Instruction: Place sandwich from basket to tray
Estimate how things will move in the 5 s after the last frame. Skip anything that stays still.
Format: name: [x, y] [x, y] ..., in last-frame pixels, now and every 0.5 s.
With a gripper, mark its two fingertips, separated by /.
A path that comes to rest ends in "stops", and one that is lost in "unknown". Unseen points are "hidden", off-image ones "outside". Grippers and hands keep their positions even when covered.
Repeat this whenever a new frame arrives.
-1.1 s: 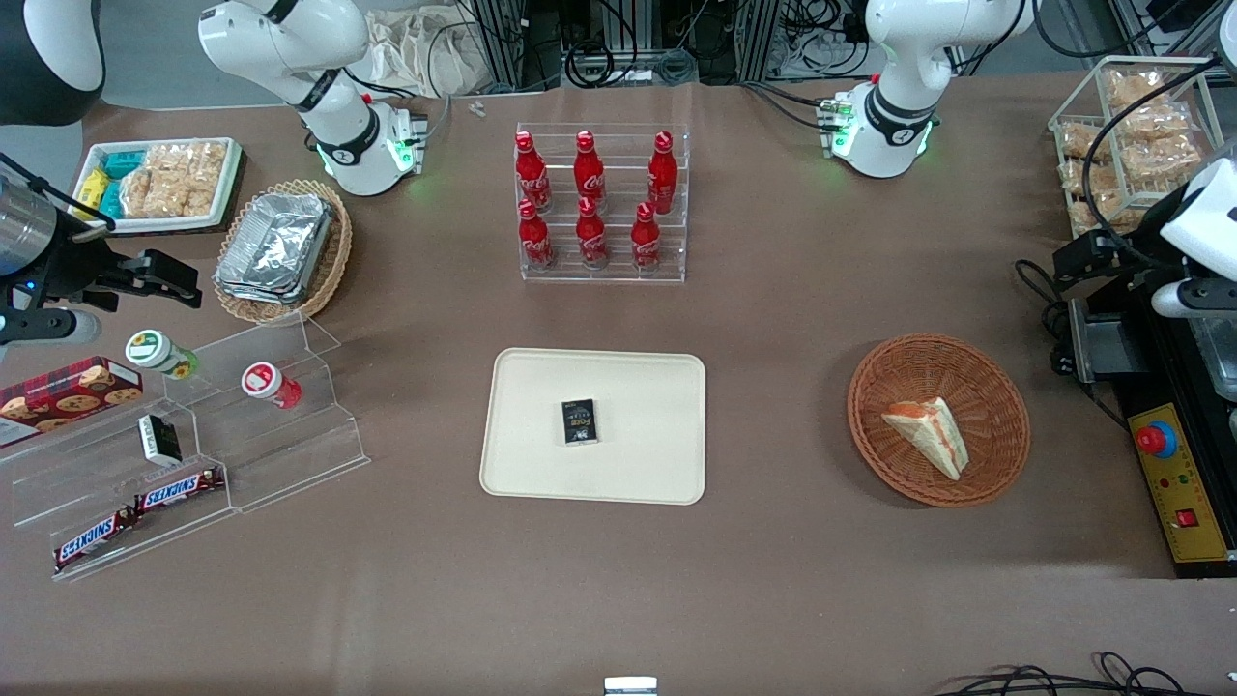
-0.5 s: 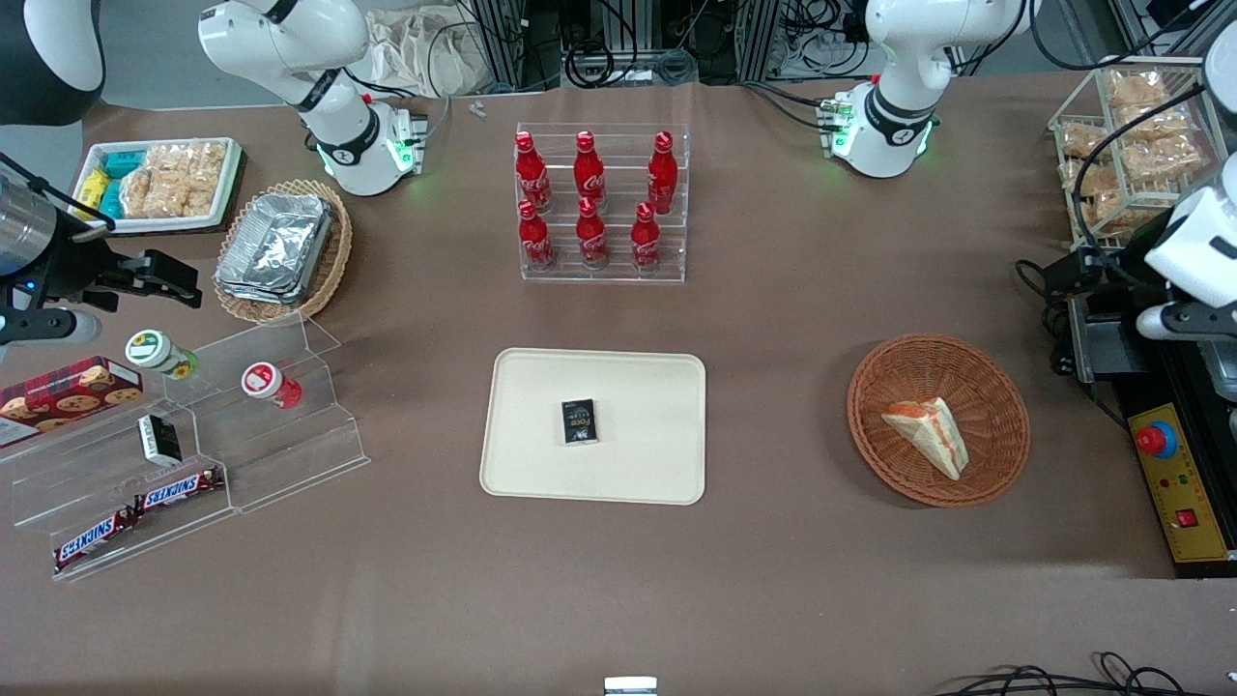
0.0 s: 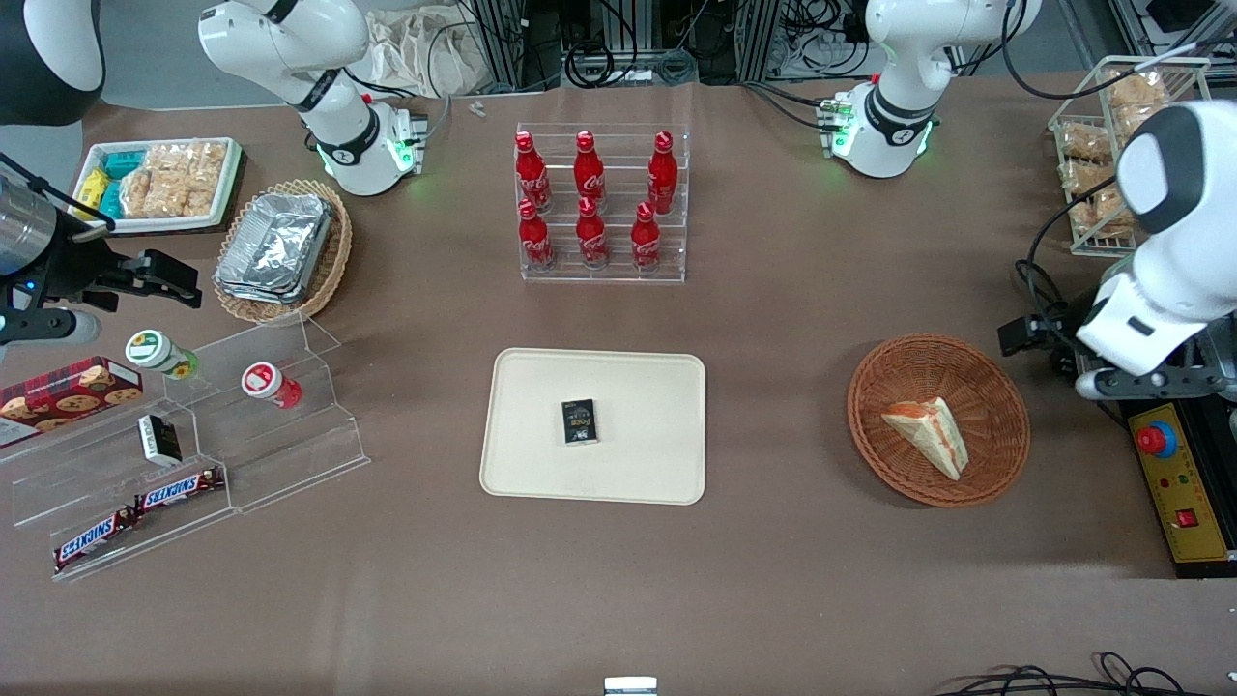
wrapped triangular sandwich: [930, 433] [930, 433] [930, 433] [930, 432] [939, 418] [969, 363] [925, 352] [821, 356] [710, 382] [688, 398] [677, 406]
gripper: [1005, 360]/[1073, 357] [952, 397]/[1007, 383] [926, 433]/[967, 402] [917, 446]/[952, 413] [937, 424]/[951, 411] [969, 358]/[979, 350] [924, 342]/[934, 338] [806, 334]/[817, 333] [703, 366]/[713, 367] [679, 396]/[688, 398] [672, 399]/[687, 401]

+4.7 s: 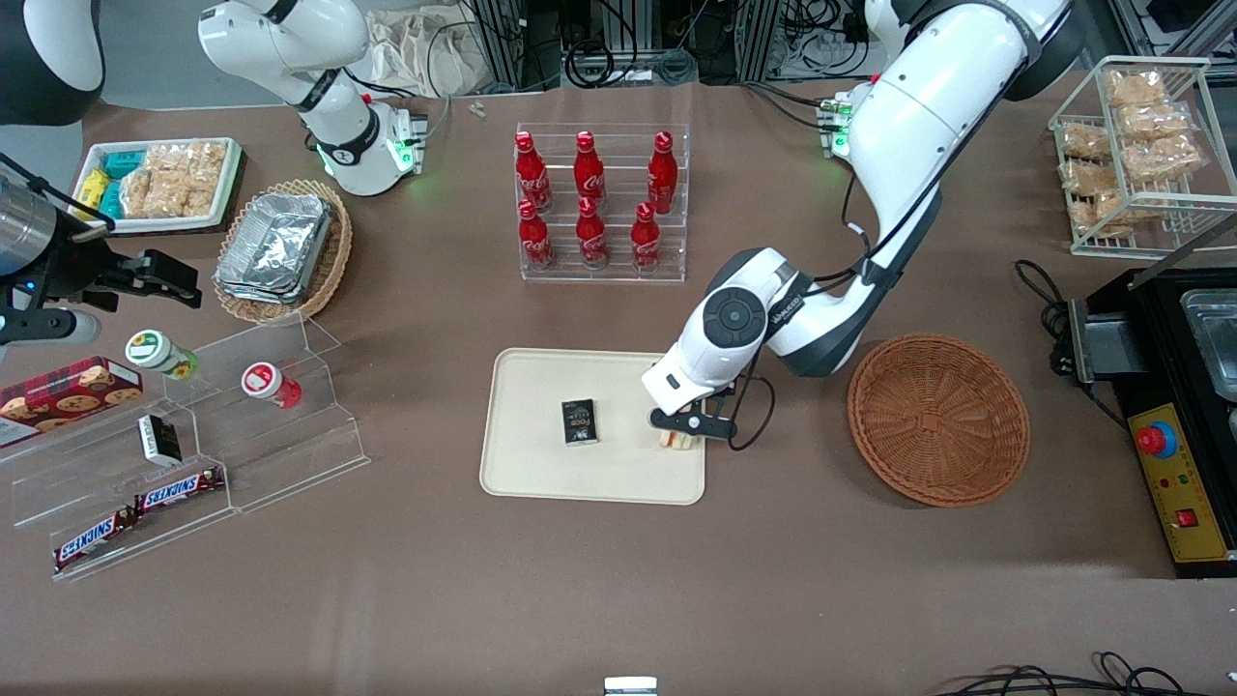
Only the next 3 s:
gripper: [678, 397]/[687, 398] [661, 401]/[694, 406] [682, 391]/[738, 394] [813, 333]/[881, 342] [945, 294]/[1023, 302] [1011, 277]/[1094, 279] [1060, 271]/[1144, 274]

